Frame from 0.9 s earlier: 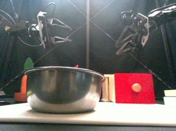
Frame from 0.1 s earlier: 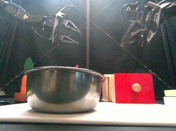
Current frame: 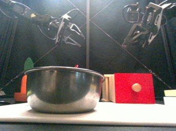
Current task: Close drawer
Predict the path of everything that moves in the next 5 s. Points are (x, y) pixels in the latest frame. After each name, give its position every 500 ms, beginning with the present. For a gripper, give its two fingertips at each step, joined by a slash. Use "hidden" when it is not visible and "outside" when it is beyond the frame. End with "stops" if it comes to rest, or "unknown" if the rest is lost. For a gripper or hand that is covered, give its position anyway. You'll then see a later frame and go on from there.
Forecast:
red wooden drawer with knob: (132, 88) (132, 88) (132, 88) (132, 88) (132, 88) (130, 88) (127, 88) (123, 89) stops
left gripper: (84, 38)/(81, 46) (95, 58)/(91, 60) (101, 72)/(97, 73) (105, 81)/(100, 82) (105, 84)/(100, 85) (105, 85)/(100, 86) (105, 85)/(100, 86) (105, 85)/(100, 86) (105, 85)/(100, 86) (103, 75)/(100, 77) (100, 61)/(98, 63)
right gripper: (123, 46)/(124, 47) (129, 51)/(131, 52) (134, 60)/(136, 61) (138, 69)/(140, 70) (139, 81)/(141, 82) (138, 89)/(139, 90) (132, 88)/(134, 90) (126, 88)/(128, 89) (120, 82)/(121, 83) (115, 61)/(117, 62) (121, 47)/(122, 48)

